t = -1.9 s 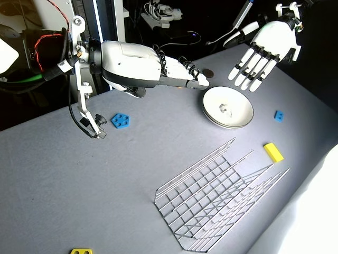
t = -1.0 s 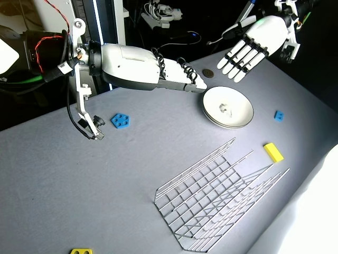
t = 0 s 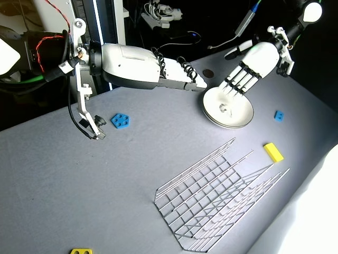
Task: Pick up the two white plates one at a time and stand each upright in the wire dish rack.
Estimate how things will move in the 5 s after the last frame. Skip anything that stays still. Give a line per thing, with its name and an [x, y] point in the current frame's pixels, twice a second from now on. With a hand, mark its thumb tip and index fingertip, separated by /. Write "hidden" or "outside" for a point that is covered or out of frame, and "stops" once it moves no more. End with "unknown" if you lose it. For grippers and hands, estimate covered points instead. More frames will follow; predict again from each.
white plate: [228, 107] [228, 107] [228, 107] [227, 107] [222, 107] [220, 107] [220, 107] [220, 107] [220, 107] [220, 106] [221, 102]
left robot hand: [145, 80]/[203, 81] [149, 83]/[204, 80] [151, 100]/[207, 84] [155, 115]/[212, 92] [164, 121]/[220, 100] [178, 122]/[229, 102] [189, 121]/[238, 103] [197, 121]/[243, 105] [199, 119]/[239, 108] [203, 117]/[232, 105] [206, 110]/[231, 99]
right robot hand: [225, 58]/[219, 90] [228, 64]/[224, 95] [229, 66]/[225, 97] [227, 68]/[224, 99] [218, 71]/[217, 99] [211, 74]/[214, 100] [210, 75]/[213, 100] [210, 75]/[213, 100] [210, 75]/[213, 100] [211, 74]/[215, 100] [218, 68]/[226, 97]

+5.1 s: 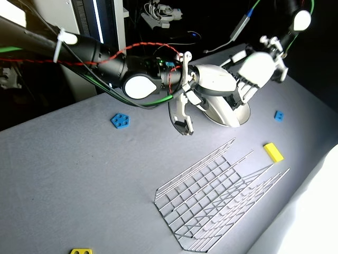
white plate: [221, 101] [222, 95] [224, 89] [228, 87] [230, 98] [233, 120] [233, 148] [223, 167] [219, 182] [216, 188] [219, 191]
left robot hand: [206, 108]/[231, 97] [209, 99]/[234, 88] [211, 90]/[236, 81] [215, 85]/[240, 76] [217, 89]/[244, 85] [222, 105]/[251, 106] [227, 125]/[256, 137] [224, 142]/[251, 157] [223, 158]/[246, 176] [223, 164]/[243, 183] [226, 166]/[245, 185]
right robot hand: [220, 67]/[228, 96] [231, 56]/[241, 89] [236, 48]/[246, 83] [243, 45]/[250, 85] [242, 46]/[251, 84] [228, 54]/[237, 85] [225, 65]/[234, 95] [227, 69]/[235, 102] stops

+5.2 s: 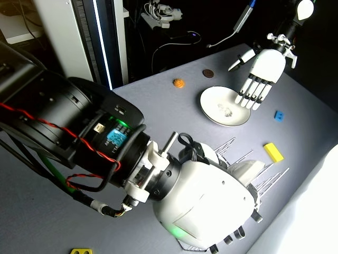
white plate: [222, 192] [214, 195] [214, 196] [213, 197] [212, 198] [211, 199] [212, 199] [213, 200] [217, 203] [220, 206] [222, 207]
wire dish rack: [219, 197] [219, 197] [220, 197] [220, 198] [220, 198] [220, 199] [221, 200] [222, 202] [225, 206] [228, 211] [229, 213]
left robot hand: [228, 167]/[247, 187] [220, 170]/[236, 190] [218, 172]/[235, 192] [216, 173]/[234, 193] [215, 172]/[238, 196] [216, 167]/[245, 199] [215, 163]/[251, 206] [216, 161]/[258, 216] [216, 159]/[261, 217] [216, 156]/[264, 219] [217, 155]/[262, 218]

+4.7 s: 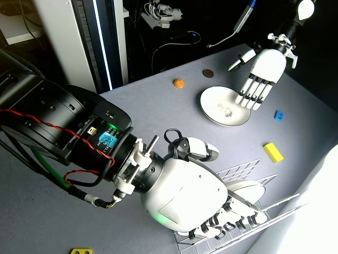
white plate: [222, 207] [222, 207] [222, 207] [223, 212] [223, 214] [222, 216] stops
left robot hand: [217, 155]/[265, 219] [218, 155]/[261, 218] [219, 154]/[256, 217] [217, 159]/[260, 223] [214, 161]/[261, 225] [221, 155]/[273, 221] [229, 148]/[285, 218] [228, 135]/[294, 195] [220, 117]/[295, 164] [206, 101]/[287, 131] [192, 127]/[264, 117]

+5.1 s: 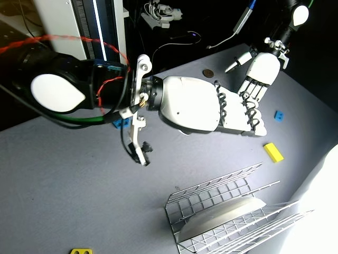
white plate: hidden [234, 104] [234, 104] [234, 104] [234, 104] [234, 104] [234, 104] [232, 103] [225, 104] [217, 106] [210, 107]
left robot hand: [189, 132]/[259, 114] [194, 120]/[248, 99] [198, 113]/[243, 91] [206, 116]/[248, 97] [215, 118]/[255, 99] [219, 115]/[259, 98] [218, 113]/[247, 105] [216, 111]/[240, 103] [211, 109]/[233, 103] [205, 108]/[227, 103] [199, 106]/[221, 102]
right robot hand: [226, 72]/[233, 104] [226, 72]/[233, 104] [226, 72]/[233, 104] [226, 72]/[233, 104] [226, 72]/[233, 104] [226, 72]/[233, 104] [226, 72]/[233, 104] [225, 72]/[234, 103] [229, 66]/[239, 98] [235, 59]/[246, 92] [240, 52]/[253, 86]

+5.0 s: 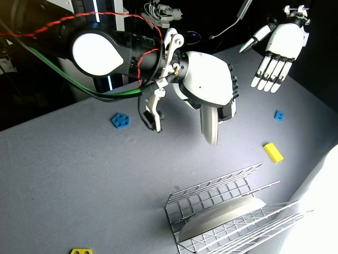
white plate: [210, 107] [210, 111] [220, 110] [231, 124] [257, 135] [267, 147] [273, 156] [269, 158] [266, 166] [257, 171] [254, 174]
left robot hand: [199, 106]/[221, 102] [199, 105]/[225, 104] [209, 99]/[238, 101] [221, 107]/[251, 113] [248, 114]/[279, 123] [261, 121]/[290, 140] [268, 128]/[295, 151] [267, 130]/[292, 152] [265, 139]/[289, 162] [256, 144]/[281, 168] [253, 147]/[277, 171]
right robot hand: [240, 52]/[253, 86] [242, 53]/[255, 87] [243, 53]/[257, 87] [243, 53]/[257, 87] [243, 55]/[258, 88] [243, 55]/[255, 89] [244, 56]/[257, 90] stops

